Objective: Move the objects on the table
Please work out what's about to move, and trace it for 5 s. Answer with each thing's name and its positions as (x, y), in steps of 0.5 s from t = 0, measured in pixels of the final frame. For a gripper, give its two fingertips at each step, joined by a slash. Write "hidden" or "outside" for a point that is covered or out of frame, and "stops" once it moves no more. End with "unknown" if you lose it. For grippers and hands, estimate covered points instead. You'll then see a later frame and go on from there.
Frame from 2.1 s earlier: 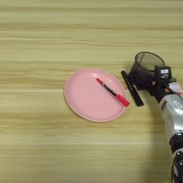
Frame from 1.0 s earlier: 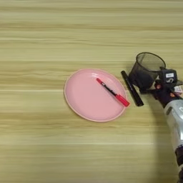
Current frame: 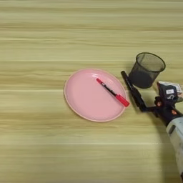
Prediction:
black marker: (132, 89) (132, 89) (132, 89) (132, 89) (133, 88) (134, 88) (133, 85) (132, 82) (122, 83) (112, 83) (102, 85)
black robot gripper: (131, 88)/(158, 83) (128, 91)/(154, 86) (127, 92)/(151, 89) (129, 92)/(149, 88) (130, 91)/(144, 88) (132, 90)/(139, 88) (131, 88)/(137, 86) (130, 86)/(136, 83) (122, 88)/(127, 84) (114, 89)/(119, 85) (105, 92)/(110, 87)

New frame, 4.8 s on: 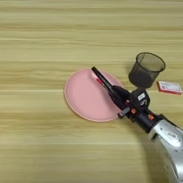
black marker: (107, 84) (97, 88) (96, 93) (94, 97) (93, 98) (93, 99) (93, 99) (93, 99) (93, 99) (93, 103) (95, 105)
red-capped marker: (113, 93) (113, 93) (113, 93) (113, 93) (113, 93) (113, 93) (113, 93) (113, 93) (113, 93) (110, 91) (109, 87)
pink plate: (96, 95) (96, 95) (96, 95) (96, 95) (96, 95) (96, 95) (96, 95) (96, 95) (95, 96) (94, 98) (95, 101)
black robot gripper: (109, 90)/(114, 85) (100, 95)/(105, 90) (99, 98)/(104, 92) (96, 102)/(105, 92) (94, 103)/(109, 88) (97, 101)/(117, 84) (103, 97)/(125, 81) (109, 94)/(132, 79) (109, 96)/(131, 82) (112, 95)/(128, 84) (115, 92)/(125, 86)

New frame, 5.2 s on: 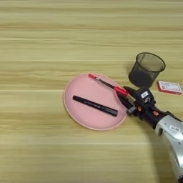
black marker: (96, 106) (95, 102) (96, 99) (96, 99) (96, 99) (96, 99) (96, 99) (96, 99) (96, 99) (96, 99) (94, 99)
red-capped marker: (109, 85) (112, 81) (115, 77) (123, 70) (131, 72) (130, 77) (130, 81) (129, 85) stops
pink plate: (96, 102) (97, 96) (98, 94) (98, 94) (98, 94) (98, 94) (98, 94) (98, 94) (98, 94) (98, 94) (96, 94)
black robot gripper: (116, 91)/(123, 87) (118, 91)/(123, 87) (120, 88)/(126, 86) (129, 83)/(135, 80) (136, 85)/(142, 82) (134, 89)/(141, 86) (133, 92)/(140, 89) (131, 94)/(140, 90) (129, 94)/(143, 89) (127, 96)/(147, 87) (126, 95)/(151, 85)

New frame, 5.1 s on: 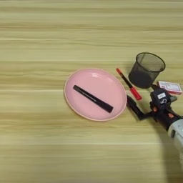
red and white staple box: (169, 87) (169, 87) (169, 87) (169, 87) (169, 87) (168, 87) (167, 87) (167, 87) (167, 88) (161, 88) (156, 89)
black robot gripper: (126, 95)/(152, 85) (131, 93)/(156, 84) (139, 92)/(165, 85) (146, 91)/(173, 85) (154, 89)/(181, 86) (152, 86)/(179, 84) (152, 83)/(177, 82) (154, 82)/(176, 83) (154, 83)/(176, 83) (149, 84)/(171, 84) (144, 85)/(166, 84)

